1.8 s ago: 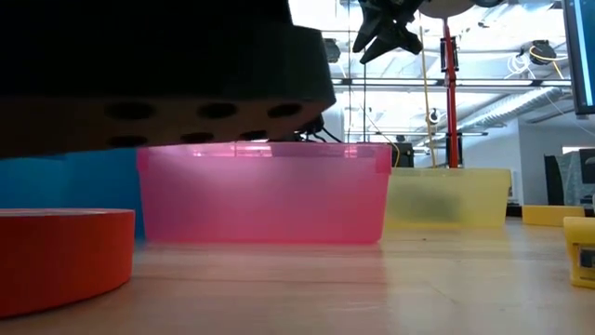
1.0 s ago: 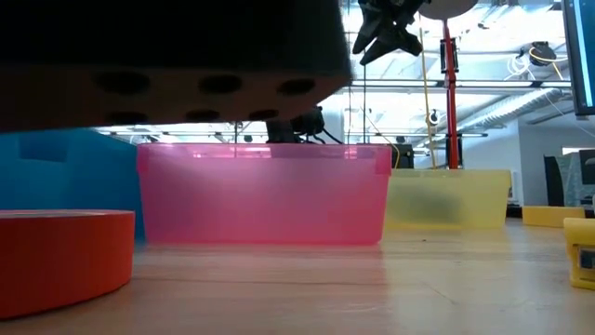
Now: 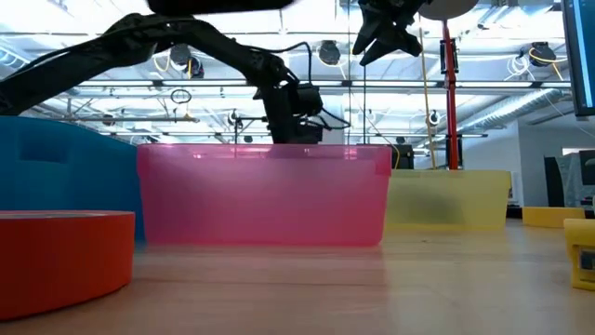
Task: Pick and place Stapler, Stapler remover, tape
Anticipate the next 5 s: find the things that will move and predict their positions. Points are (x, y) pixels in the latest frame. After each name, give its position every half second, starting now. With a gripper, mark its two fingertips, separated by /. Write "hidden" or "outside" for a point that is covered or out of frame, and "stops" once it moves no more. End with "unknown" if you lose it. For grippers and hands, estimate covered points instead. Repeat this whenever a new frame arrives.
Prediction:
robot's left gripper: (298, 186)/(299, 186) (309, 187)/(314, 184) (313, 194)/(321, 189) (304, 192)/(306, 190) (304, 191)/(298, 192) (317, 190)/(313, 190) (321, 205)/(319, 205) (322, 205)/(321, 205) (324, 193)/(323, 192) (326, 189)/(323, 189) (327, 193)/(321, 194)

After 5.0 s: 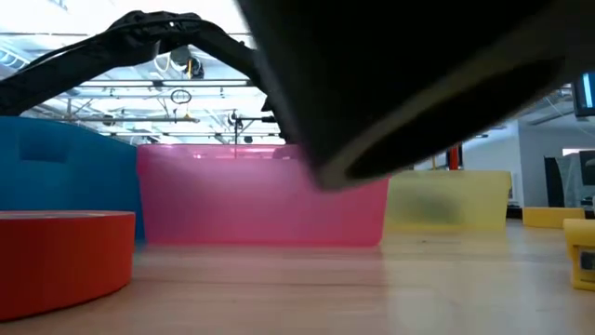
robot's left gripper: (327, 193)/(321, 194) (321, 201)/(316, 201) (279, 189)/(280, 186) (269, 139)/(269, 128) (264, 121)/(263, 110) (267, 121)/(265, 111) (270, 120)/(268, 110) (276, 117)/(274, 107) (277, 116)/(275, 106) stops
robot's right gripper: (355, 58)/(362, 66) (355, 58)/(362, 66) (349, 69)/(356, 78) (330, 118)/(335, 122) (298, 144)/(302, 146) (319, 186)/(324, 188) (323, 190)/(326, 190) (319, 198)/(321, 198) (325, 208)/(326, 208) (333, 205)/(334, 205) (337, 198)/(338, 199)

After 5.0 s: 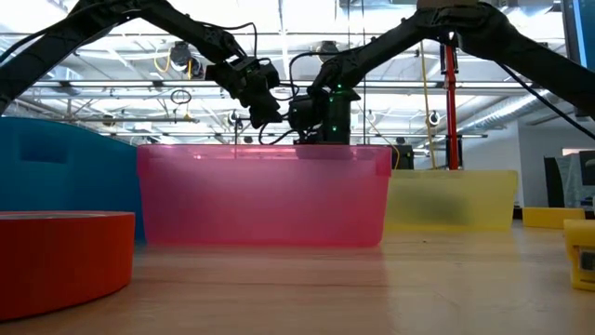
robot's right gripper: (337, 198)/(338, 199) (342, 209)/(344, 209) (321, 208)/(323, 208) (320, 197)/(320, 197) (306, 194)/(312, 194) (298, 192)/(316, 196) (302, 194)/(324, 197) (306, 206)/(332, 209) (297, 212)/(322, 217) (296, 216)/(314, 220) (307, 217)/(312, 219)

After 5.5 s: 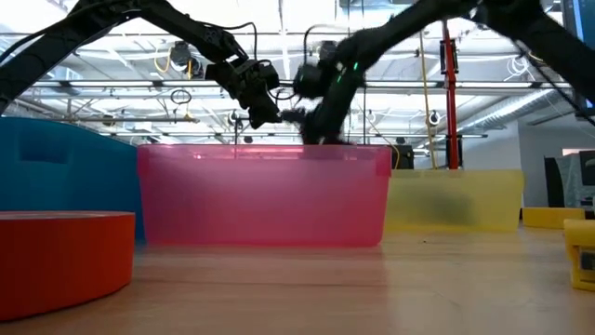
translucent yellow bin: (451, 200) (451, 200) (451, 200) (451, 200) (451, 200) (447, 200) (441, 200) stops
robot's left gripper: (280, 120)/(278, 111) (283, 118)/(281, 109) (287, 119)/(286, 110) (283, 96)/(278, 85) (266, 86)/(258, 75) (266, 86)/(258, 74) (265, 87)/(258, 76) (264, 90)/(257, 79) (259, 102)/(252, 91) (256, 93)/(249, 83) (245, 67)/(238, 57)
robot's right gripper: (303, 173)/(308, 175) (371, 154)/(375, 154) (383, 181)/(391, 180) (397, 177)/(409, 175) (468, 162)/(477, 160) (450, 191)/(451, 191) (437, 190)/(437, 190) (449, 172)/(450, 172) (520, 146)/(520, 146) (538, 144)/(538, 144) (496, 133)/(496, 133)

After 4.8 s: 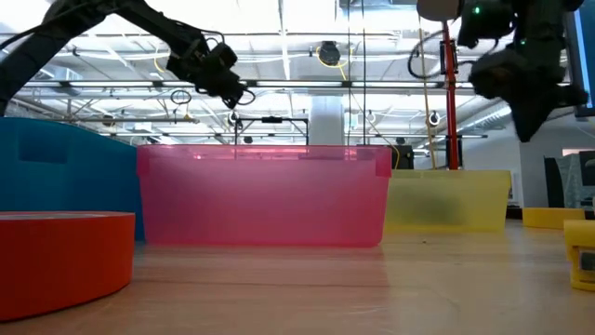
robot's left gripper: (247, 85)/(240, 75) (244, 21)/(234, 10) outside outside (217, 84)/(215, 73) (170, 49)/(166, 36) (144, 75)/(140, 64) (141, 80)/(136, 70) stops
robot's right gripper: (525, 142)/(525, 142) (469, 108)/(469, 108) (419, 46)/(419, 46) (397, 46)/(397, 46) (396, 46)/(396, 46) (398, 25)/(398, 25) (471, 55)/(471, 55) (520, 86)/(520, 86) (549, 70)/(549, 70) (571, 129)/(571, 129) outside/(547, 139)

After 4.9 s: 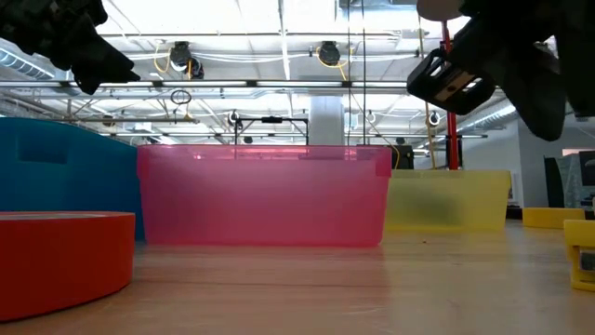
yellow stapler: (586, 254) (586, 254) (583, 254) (562, 250) (525, 211) (500, 83) (396, 99) (407, 160) (412, 188) (412, 208) (411, 220)
robot's right gripper: (585, 122)/(556, 135) outside/(541, 184) outside/(522, 204) outside/(515, 273) (566, 270)/(533, 269) (538, 64)/(516, 79) (388, 113)/(392, 116) (408, 159)/(414, 161) (413, 192)/(419, 192) (413, 193)/(421, 194) (435, 121)/(442, 132)

